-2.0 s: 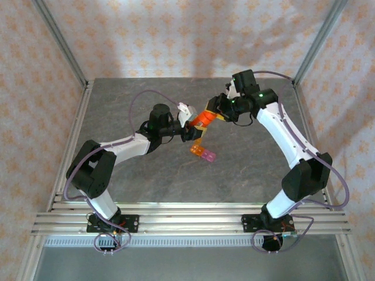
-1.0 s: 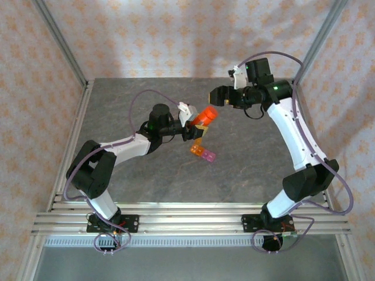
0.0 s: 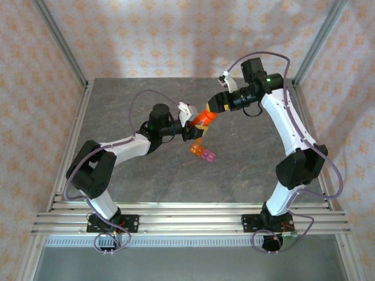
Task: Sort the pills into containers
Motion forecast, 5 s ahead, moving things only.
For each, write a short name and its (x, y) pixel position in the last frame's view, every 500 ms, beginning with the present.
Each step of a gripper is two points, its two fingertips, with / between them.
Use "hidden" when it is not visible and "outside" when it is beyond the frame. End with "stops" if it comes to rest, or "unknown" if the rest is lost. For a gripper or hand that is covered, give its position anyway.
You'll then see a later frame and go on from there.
robot's right gripper: (208, 109)/(218, 107) (208, 110)/(214, 109) (207, 113)/(213, 113) (207, 111)/(213, 112) (207, 94)/(224, 96) (208, 110)/(221, 107) (207, 112)/(215, 110) (207, 113)/(213, 113) (205, 112)/(212, 115) (203, 112)/(212, 115) (201, 99)/(214, 105)

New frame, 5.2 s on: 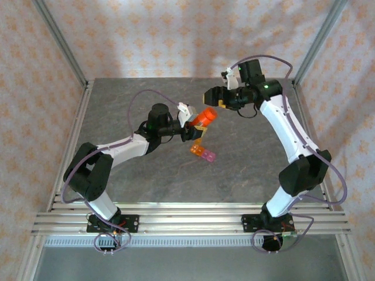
robot's right gripper: (204, 102)/(217, 104) (207, 111)/(218, 109) (207, 114)/(214, 113) (207, 115)/(213, 117) (205, 116)/(211, 120) (202, 111)/(213, 118) (208, 94)/(221, 102) (209, 105)/(219, 104) (208, 112)/(217, 111) (208, 112)/(216, 112) (208, 112)/(214, 112)

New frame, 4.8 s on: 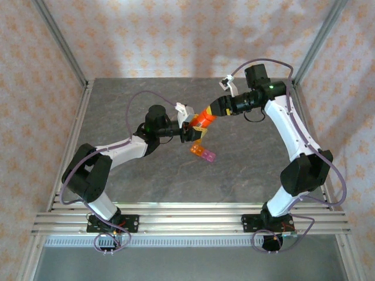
robot's left gripper: (203, 120)/(207, 129) (204, 119)/(207, 128) (200, 122)/(205, 131) (196, 123)/(202, 131) (198, 117)/(203, 125) (200, 114)/(204, 122) (202, 115)/(205, 123) (203, 115)/(206, 123) (202, 116)/(205, 124) (198, 119)/(202, 126) (197, 118)/(202, 125)
robot's right gripper: (208, 112)/(215, 112) (209, 112)/(213, 112) (208, 115)/(213, 117) (205, 115)/(210, 119) (203, 105)/(211, 111) (210, 93)/(222, 97) (207, 103)/(217, 102) (206, 106)/(213, 105) (206, 107)/(211, 107) (203, 108)/(208, 111) (201, 107)/(208, 111)

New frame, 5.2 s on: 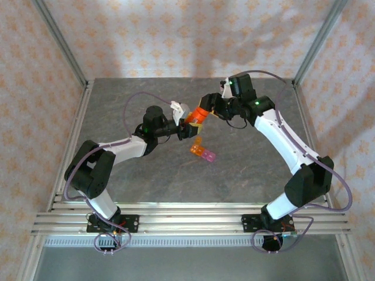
robot's right gripper: (200, 106)/(209, 111) (204, 98)/(219, 102) (204, 105)/(215, 104) (203, 109)/(211, 108) (203, 109)/(208, 109) (200, 110)/(206, 113) (199, 110)/(205, 115) (198, 108)/(207, 114) (205, 96)/(218, 101) (202, 108)/(213, 107) (203, 109)/(209, 109)

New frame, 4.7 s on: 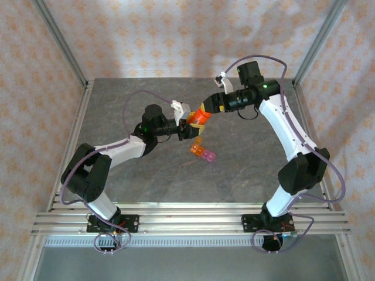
robot's left gripper: (201, 118)/(204, 126) (200, 118)/(203, 126) (196, 122)/(202, 130) (192, 122)/(199, 131) (193, 121)/(199, 129) (197, 116)/(204, 125) (196, 115)/(202, 124) (195, 112)/(200, 121) (199, 113)/(203, 122) (199, 114)/(203, 122) (197, 116)/(202, 124)
robot's right gripper: (202, 109)/(211, 108) (203, 110)/(208, 110) (202, 113)/(208, 116) (200, 114)/(206, 119) (198, 112)/(206, 118) (192, 103)/(206, 113) (208, 88)/(221, 98) (211, 99)/(221, 100) (205, 106)/(213, 105) (201, 107)/(207, 106) (201, 108)/(206, 110)

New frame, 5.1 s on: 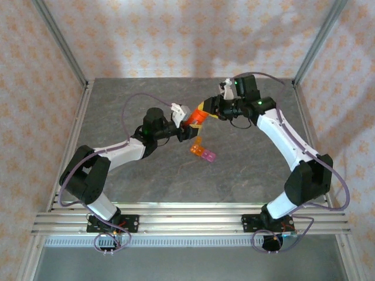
robot's right gripper: (201, 110)/(206, 112) (200, 110)/(205, 114) (198, 107)/(208, 115) (207, 98)/(222, 106) (202, 103)/(214, 100) (201, 112)/(210, 109) (203, 112)/(208, 111) (201, 114)/(207, 116) (199, 114)/(205, 118) (198, 110)/(207, 117) (209, 99)/(221, 104)

